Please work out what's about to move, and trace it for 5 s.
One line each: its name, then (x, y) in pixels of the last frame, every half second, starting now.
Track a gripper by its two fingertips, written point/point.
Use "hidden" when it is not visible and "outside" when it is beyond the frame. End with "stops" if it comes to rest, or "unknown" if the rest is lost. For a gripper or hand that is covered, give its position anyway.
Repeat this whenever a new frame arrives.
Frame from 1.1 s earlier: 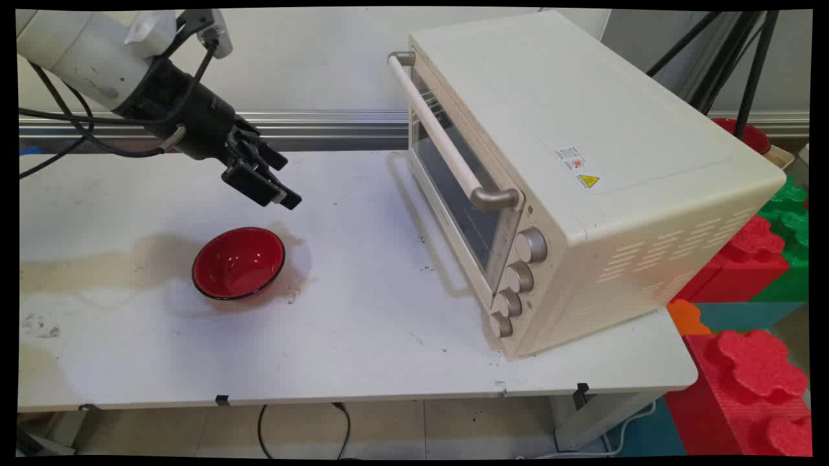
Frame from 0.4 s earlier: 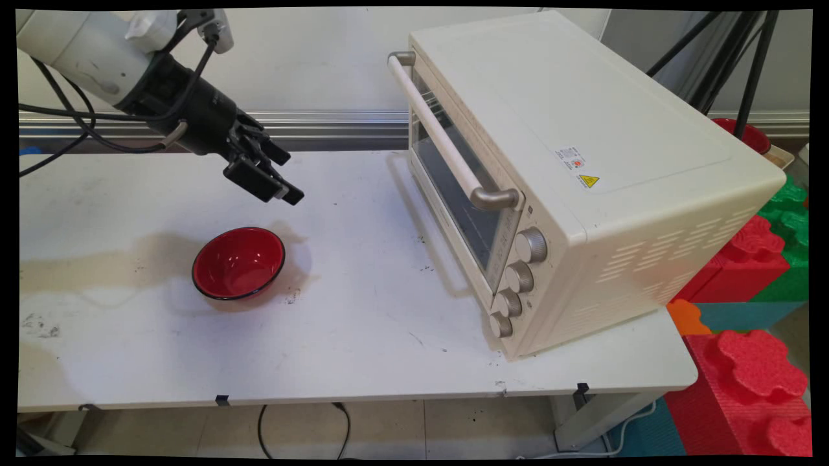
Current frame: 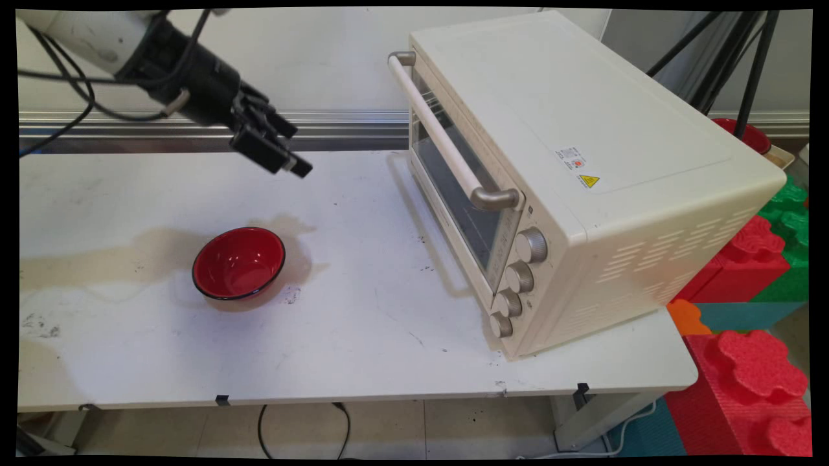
toaster oven glass door with handle: (453, 172) (453, 172) (453, 172) (453, 172) (453, 172) (453, 172) (453, 172) (451, 173) (439, 179) (419, 191) (402, 203)
robot gripper: (308, 171)/(294, 133) (339, 114)/(324, 78) (380, 76)/(360, 43) (406, 70)/(388, 39) (421, 78)/(407, 55) (438, 95)/(427, 86) (452, 110)/(439, 110) (452, 128)/(438, 128) (430, 146)/(417, 144) (394, 174)/(382, 170) (366, 199)/(356, 193)

